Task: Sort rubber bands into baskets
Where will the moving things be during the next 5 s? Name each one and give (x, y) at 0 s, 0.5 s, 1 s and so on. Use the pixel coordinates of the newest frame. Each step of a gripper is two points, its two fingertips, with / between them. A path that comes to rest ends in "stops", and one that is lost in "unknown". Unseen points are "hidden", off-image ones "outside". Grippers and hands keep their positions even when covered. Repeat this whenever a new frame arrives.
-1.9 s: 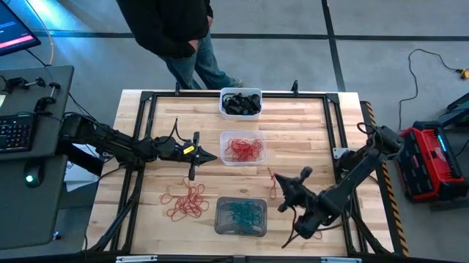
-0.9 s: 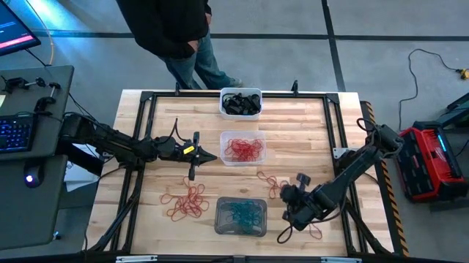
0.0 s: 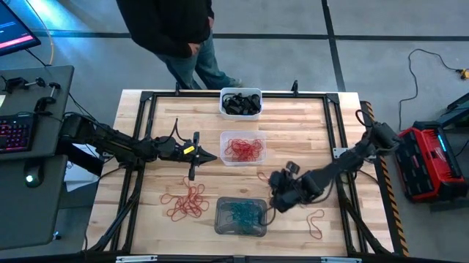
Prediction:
red rubber band: (270, 184) (271, 188) (272, 191) (273, 194) (273, 194) (273, 194) (273, 194) (273, 194) hidden hidden hidden
robot's right gripper: (271, 186)/(274, 179) (264, 183)/(265, 177) (265, 180)/(266, 176) (260, 181)/(260, 181) (255, 177)/(255, 177) (251, 158)/(251, 158) (241, 142)/(241, 142) (241, 152)/(241, 148) (242, 162)/(242, 161) (250, 182)/(250, 182) (253, 195)/(253, 195)

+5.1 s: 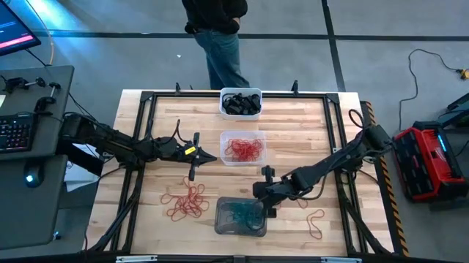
robot's right gripper: (254, 195)/(254, 195) (282, 193)/(282, 192) (293, 195)/(298, 188) (293, 193)/(297, 187) (293, 194)/(295, 189) (284, 186)/(284, 186) (284, 188)/(284, 188) (286, 193)/(288, 189) (288, 192)/(289, 190) (285, 186)/(285, 186) (271, 174)/(271, 174)

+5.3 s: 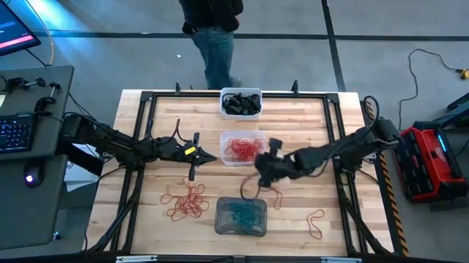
red rubber band: (254, 179) (249, 168) (243, 157) (239, 148) stops
robot's left gripper: (217, 159)/(217, 159) (217, 159)/(217, 159) (217, 159)/(217, 159) (217, 158)/(217, 158) (217, 159)/(217, 159) (212, 166)/(212, 166) (198, 180)/(198, 181) (191, 185)/(188, 190) (191, 183)/(187, 189) (190, 183)/(188, 187) (191, 180)/(191, 180)
robot's right gripper: (257, 159)/(257, 159) (243, 136)/(243, 136) (242, 136)/(242, 136) (239, 147)/(240, 143) (240, 152)/(240, 152) (243, 162)/(243, 162) (247, 178)/(247, 178) (249, 182)/(249, 182) stops

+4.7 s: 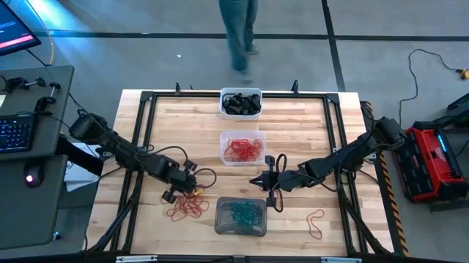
red rubber band: (191, 190) (195, 190) (216, 169) (240, 150) stops
robot's left gripper: (189, 184)/(188, 186) (193, 174)/(193, 174) (213, 161)/(213, 161) (233, 147)/(233, 147) (236, 146)/(236, 146) (235, 152)/(233, 159) (238, 159)/(235, 167) (240, 165)/(238, 174) (202, 179)/(199, 187) (178, 192)/(175, 200) (174, 195)/(173, 201)

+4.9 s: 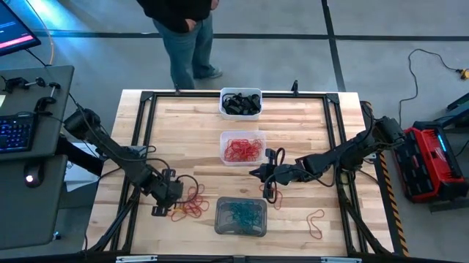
red rubber band: hidden hidden hidden hidden (177, 203) (202, 175) (227, 151) (247, 144) (249, 147) stops
robot's left gripper: (174, 195)/(173, 201) (172, 193)/(171, 199) (175, 192)/(174, 198) (175, 197)/(175, 197) (180, 188)/(180, 188) (197, 163)/(197, 163) (223, 143)/(223, 143) (244, 142)/(244, 142) (247, 147)/(247, 147) stops
robot's right gripper: (249, 173)/(249, 173) (249, 173)/(249, 173) (249, 173)/(249, 173) (249, 173)/(249, 173) (249, 173)/(249, 173) (248, 173)/(248, 173) (248, 175)/(248, 175) (259, 175)/(259, 175) stops

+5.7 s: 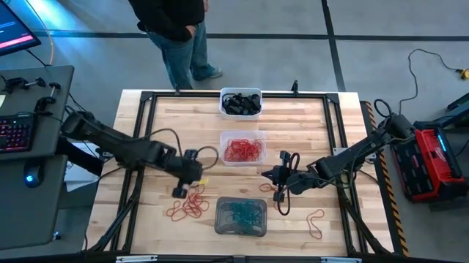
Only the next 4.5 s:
red rubber band: (191, 206) (191, 206) (191, 206) (191, 206) (193, 200) (198, 188) (207, 173) (228, 148) (237, 140) (240, 145)
robot's left gripper: (201, 179)/(201, 179) (191, 194)/(191, 195) (193, 191)/(193, 195) (191, 195)/(191, 195) (194, 186)/(194, 186) (200, 180)/(200, 180) (212, 161)/(212, 161) (233, 139)/(233, 139) (237, 134)/(237, 134) (237, 139)/(237, 141)

